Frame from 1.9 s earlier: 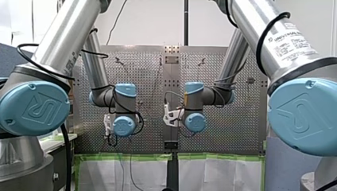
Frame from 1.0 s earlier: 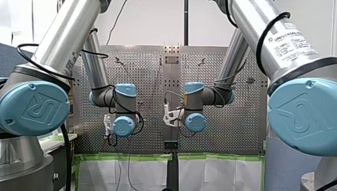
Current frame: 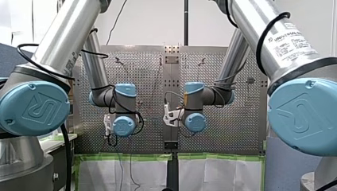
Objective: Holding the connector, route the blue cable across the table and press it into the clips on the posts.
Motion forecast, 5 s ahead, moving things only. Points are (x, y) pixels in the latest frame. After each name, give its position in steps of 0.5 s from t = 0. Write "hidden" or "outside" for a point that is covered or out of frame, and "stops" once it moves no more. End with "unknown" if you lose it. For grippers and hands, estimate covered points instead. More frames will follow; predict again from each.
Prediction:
thin blue cable: (128, 157) (128, 157) (128, 157) (128, 157) (128, 157) (127, 157) (127, 157) (125, 156) (123, 155) (120, 150) (118, 141)
robot's left gripper: (137, 115) (137, 115) (137, 115) (137, 115) (137, 115) (136, 121) (136, 122) (129, 116) (126, 118) (122, 107) (114, 96)
robot's right gripper: (180, 114) (180, 114) (180, 114) (180, 114) (180, 114) (181, 119) (182, 129) (182, 129) (181, 128) (167, 107) (161, 83)

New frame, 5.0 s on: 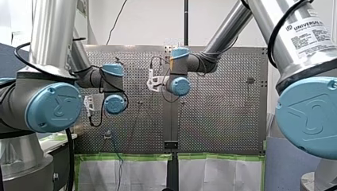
thin blue cable: (118, 141) (117, 132) (116, 125) (113, 122) (111, 120) (109, 119) (109, 117) (106, 118) stops
robot's left gripper: (114, 96) (114, 80) (113, 66) (114, 57) (113, 58) (112, 60) (108, 58) (106, 61) (106, 60) (108, 63) (105, 67)
robot's right gripper: (161, 83) (157, 69) (153, 61) (149, 62) (148, 66) (145, 65) (143, 55) (141, 58) (140, 60) (142, 58) (142, 58)

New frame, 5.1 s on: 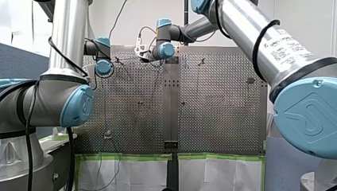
thin blue cable: (106, 120) (109, 120) (114, 121) (115, 121) (114, 120) stops
robot's left gripper: (105, 68) (103, 69) (105, 72) (107, 66) (111, 57) (121, 58) (126, 57) (128, 59) (130, 58) (129, 59) (128, 63)
robot's right gripper: (142, 58) (146, 59) (145, 59) (146, 59) (146, 59) (147, 58) (149, 59) stops

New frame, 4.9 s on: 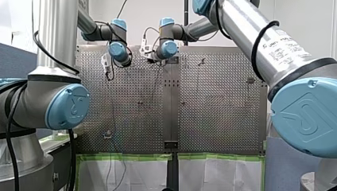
thin blue cable: (113, 121) (110, 125) (107, 128) (106, 130) (106, 125) (106, 125) (106, 122) (106, 119) stops
robot's left gripper: (128, 61) (127, 70) (128, 86) (129, 98) (132, 106) (132, 102) (131, 104) (130, 99) (129, 101) (128, 104) (133, 100)
robot's right gripper: (149, 60) (149, 69) (153, 81) (153, 93) (155, 105) (155, 103) (160, 102) (164, 101) stops

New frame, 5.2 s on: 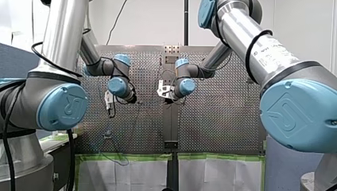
thin blue cable: (108, 119) (108, 119) (108, 119) (108, 119) (108, 119) (108, 119) (108, 118) (111, 113) (118, 107) (124, 103) (127, 101)
robot's left gripper: (135, 97) (146, 93) (157, 97) (155, 105) (154, 103) (155, 103) (154, 100) (152, 90) (150, 77) (148, 60) (150, 58)
robot's right gripper: (166, 100) (169, 101) (171, 101) (171, 101) (170, 101) (171, 101) (170, 95) (171, 82) (175, 66) (176, 48) (176, 56)

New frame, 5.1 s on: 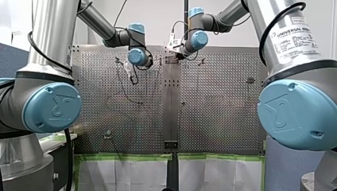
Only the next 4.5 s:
robot's left gripper: (150, 61) (150, 64) (149, 65) (149, 68) (154, 67) (155, 62) (162, 49) (173, 52) (175, 58) (174, 58)
robot's right gripper: (177, 56) (180, 58) (185, 62) (187, 62) (189, 61) (190, 59) (192, 57) stops

